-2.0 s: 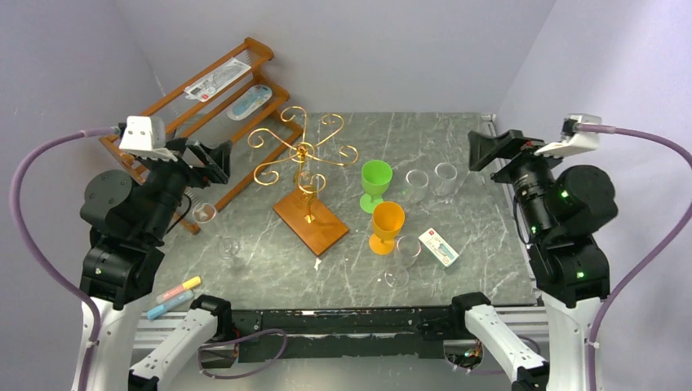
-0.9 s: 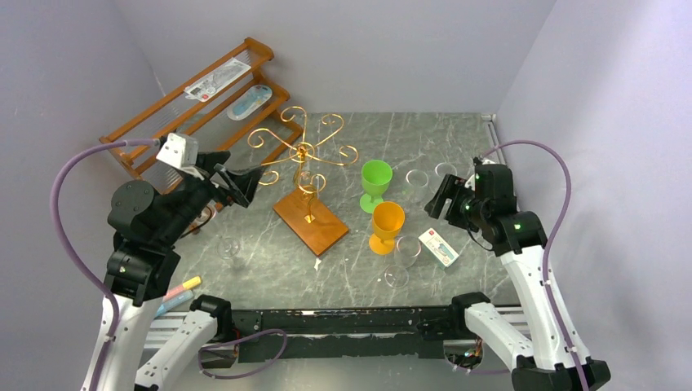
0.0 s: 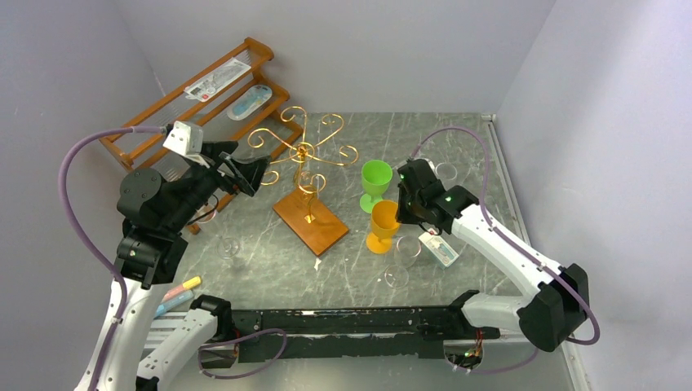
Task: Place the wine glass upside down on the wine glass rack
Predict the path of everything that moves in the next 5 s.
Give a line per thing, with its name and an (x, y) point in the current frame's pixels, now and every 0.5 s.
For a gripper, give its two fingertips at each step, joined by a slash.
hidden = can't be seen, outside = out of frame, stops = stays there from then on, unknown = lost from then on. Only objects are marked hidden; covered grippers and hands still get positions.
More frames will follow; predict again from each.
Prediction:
orange wine glass: (384, 225) (383, 203) (396, 172) (417, 134) (407, 118) (407, 115) (403, 114) (402, 114) (405, 114) (403, 121) (396, 130)
robot's left gripper: (238, 142)/(268, 154) (232, 140)/(264, 151) (243, 122)/(270, 131) (307, 101)/(317, 102) (359, 105)/(361, 103) (368, 96)/(365, 90) (375, 85)/(372, 76) (377, 93)/(379, 80) (382, 99)/(387, 86) (376, 89)/(376, 87) (377, 92)/(377, 92)
robot's right gripper: (398, 216)/(400, 216) (397, 200)/(397, 200) (422, 169)/(422, 169) (442, 142)/(442, 142) (433, 126)/(433, 126) (430, 123)/(430, 123) (422, 122)/(422, 122) (433, 120)/(433, 120) (431, 122)/(431, 122) (424, 129)/(424, 129) (422, 141)/(427, 139)

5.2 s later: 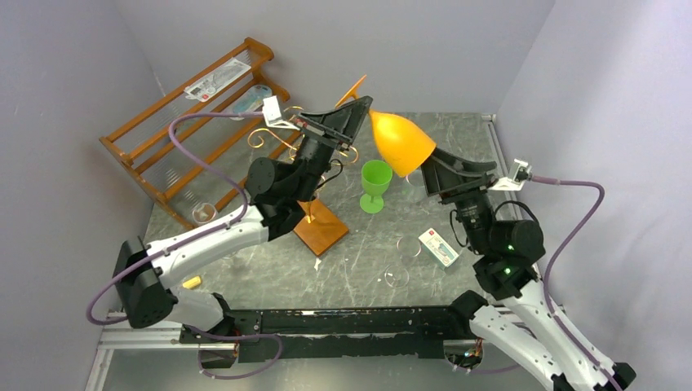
orange wine glass: (394, 133) (379, 161) (373, 190) (369, 209) (367, 213) (369, 212) (373, 206) (364, 195) (355, 192) (341, 201) (330, 201)
robot's left gripper: (369, 98)/(369, 98) (351, 135)/(351, 136) (378, 178)/(379, 179) (382, 191)/(382, 192) (379, 194)/(380, 195) (377, 192)/(378, 199) (373, 180)/(377, 199) (336, 166)/(351, 192) (296, 150)/(324, 167) (288, 149)/(319, 163) (281, 149)/(314, 158)
robot's right gripper: (421, 151)/(432, 146) (439, 191)/(459, 175) (376, 206)/(389, 180) (364, 205)/(369, 188) (361, 205)/(362, 196) (362, 205)/(363, 197) (367, 189)/(368, 185) (369, 169)/(371, 168) (356, 170)/(358, 169) (337, 185)/(338, 183) (324, 183)/(326, 181)

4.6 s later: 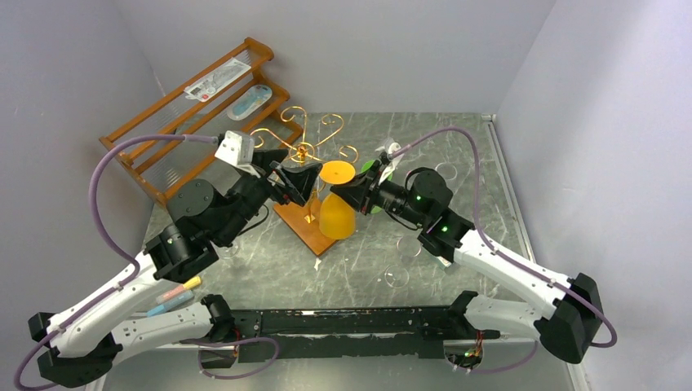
orange wine glass: (337, 203) (327, 200) (320, 199) (322, 205) (322, 209) (322, 210) (325, 212) (323, 210) (323, 207) stops
robot's right gripper: (332, 186)/(334, 184) (321, 183)/(323, 181) (313, 183)/(315, 181) (308, 189)/(309, 187) (305, 193)/(306, 191) (306, 197)/(307, 194) (312, 201)/(313, 198) (309, 198)/(310, 195) (317, 197)/(318, 194) (318, 191)/(320, 189) (321, 206)/(329, 189)

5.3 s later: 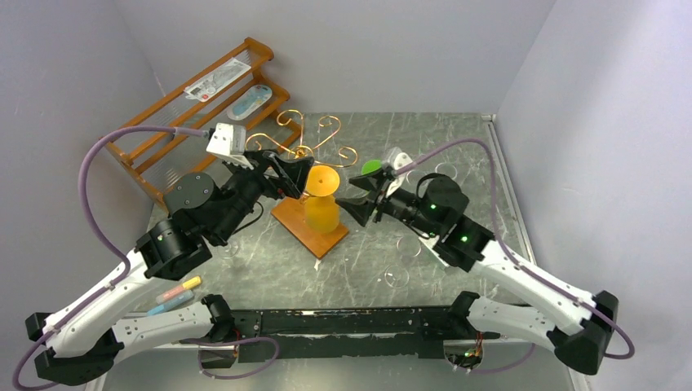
green wine glass: (375, 184) (375, 184) (375, 184) (373, 184) (365, 181) (376, 150) (405, 118) (400, 134) (395, 145) (392, 152) (393, 159)
robot's left gripper: (278, 150)/(311, 157) (279, 158)/(311, 168) (271, 166)/(300, 175) (270, 167)/(300, 176) (270, 163)/(303, 173) (286, 160)/(316, 169) (320, 142)/(345, 149) (334, 120)/(364, 128) (347, 118)/(352, 120) (350, 119)/(350, 120) (356, 113)/(357, 114)
robot's right gripper: (336, 199)/(348, 180) (383, 176)/(408, 176) (377, 172)/(391, 177) (380, 173)/(391, 179) (386, 182)/(386, 182) (403, 150)/(403, 150) (436, 128)/(436, 128) (437, 141)/(437, 141) (435, 149)/(435, 149) (429, 163)/(441, 162) (448, 151)/(464, 148)

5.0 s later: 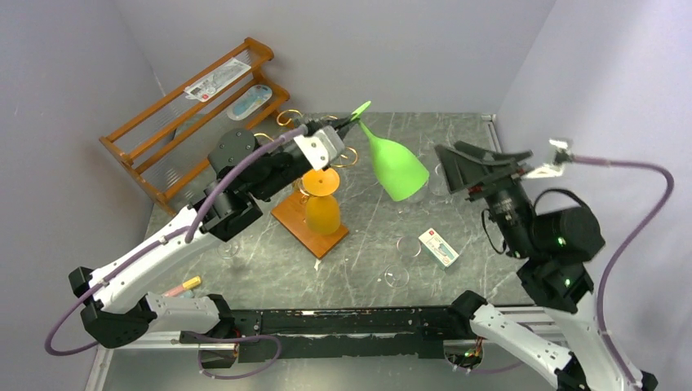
green wine glass: (394, 160) (387, 193) (375, 209) (369, 208) (373, 188) (379, 162) (370, 158) (363, 163) (355, 168) (350, 169) (348, 171)
robot's left gripper: (359, 117)/(359, 118) (370, 150)/(370, 150) (363, 167)/(363, 167) (360, 169)/(360, 172) (335, 134)/(353, 171) (294, 122)/(323, 147) (312, 134)/(339, 153) (319, 137)/(345, 155) (317, 137)/(344, 154) (317, 137)/(345, 152) (316, 134)/(345, 148)
robot's right gripper: (438, 145)/(456, 141) (365, 175)/(377, 163) (357, 185)/(360, 181) (354, 185)/(355, 183) (374, 160)/(376, 159) (375, 139)/(377, 137) (357, 145)/(359, 142) (347, 152)/(348, 150) (342, 156)/(343, 154) (338, 157)/(339, 154) (337, 160)/(337, 158)

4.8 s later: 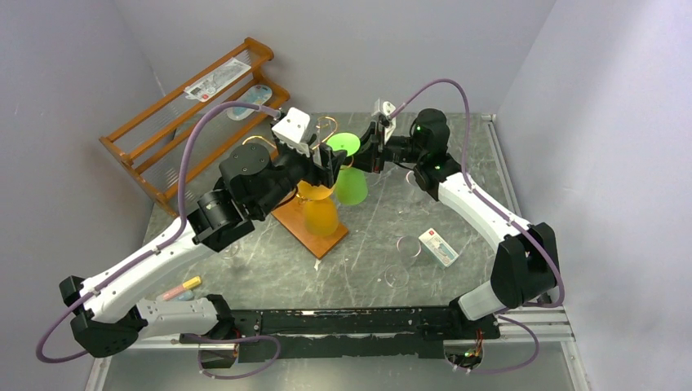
robot's left gripper: (317, 136)/(346, 151) (307, 119)/(335, 125) (295, 133)/(311, 137) (292, 144)/(304, 148) (298, 147)/(302, 149) (299, 146)/(304, 148) (300, 146)/(304, 148) (302, 130)/(322, 135) (333, 134)/(351, 137) (343, 129)/(347, 127) (347, 132)/(347, 132)
robot's right gripper: (337, 160)/(337, 157) (336, 160)/(336, 157) (337, 161)/(337, 158) (337, 160)/(337, 158) (337, 161)/(337, 159) (335, 159)/(336, 156) (339, 160)/(339, 157) (341, 145)/(342, 142) (345, 144)/(347, 142) stops

